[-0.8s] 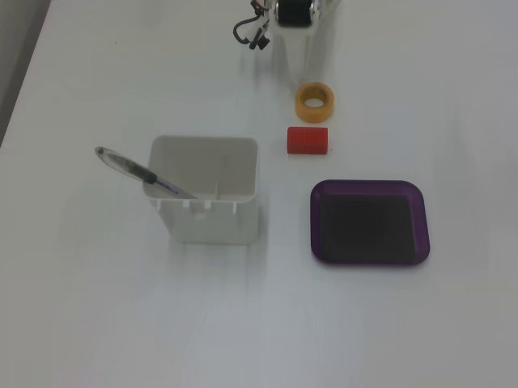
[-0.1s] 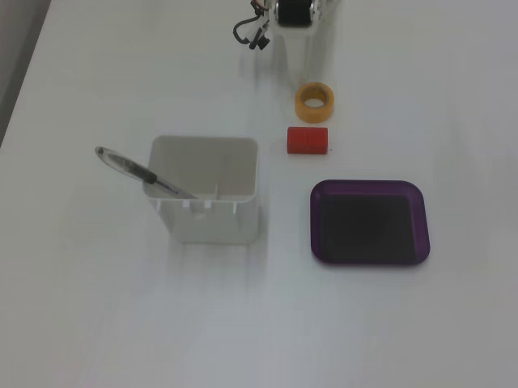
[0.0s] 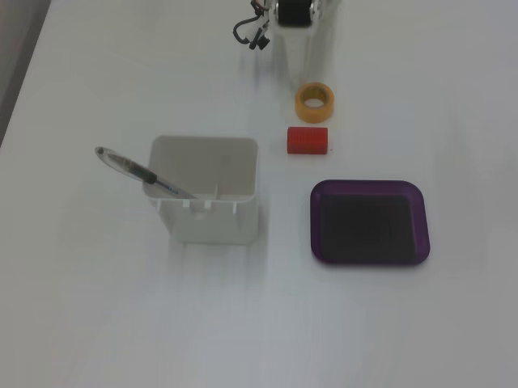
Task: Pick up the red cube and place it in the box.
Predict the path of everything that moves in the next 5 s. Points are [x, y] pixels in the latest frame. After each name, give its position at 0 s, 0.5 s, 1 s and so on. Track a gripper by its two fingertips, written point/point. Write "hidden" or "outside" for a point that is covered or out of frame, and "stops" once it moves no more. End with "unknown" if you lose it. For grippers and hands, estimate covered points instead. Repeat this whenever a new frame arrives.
red ribbed block: [308, 141] [308, 141] [308, 141] [308, 141] [308, 141] [308, 141] [308, 141] [310, 143] [321, 137] [332, 132] [354, 129]
gripper: [296, 77]/[296, 78] [296, 77]/[295, 78] [296, 70]/[296, 70] [296, 69]/[295, 72] [320, 112]/[318, 137] [318, 120]/[315, 147] [317, 132]/[315, 157] [292, 129]/[286, 154] [293, 131]/[288, 152] [325, 130]/[325, 135] [346, 134]/[347, 139]

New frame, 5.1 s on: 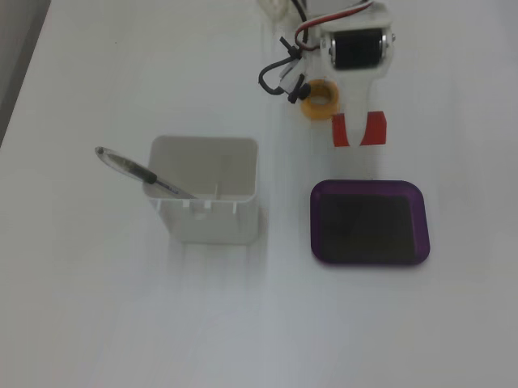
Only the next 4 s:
red ribbed block: [359, 129] [398, 154] [370, 180] [360, 183] [353, 187] [351, 199] [350, 210] [349, 217] [349, 217]
gripper: [354, 137]/[355, 141] [395, 156]/[397, 160] [366, 182]/[367, 186] [350, 187]/[351, 192] [348, 187]/[348, 191] [348, 186]/[348, 191] [348, 187]/[348, 193] [347, 185]/[348, 198] [347, 84]/[348, 93]

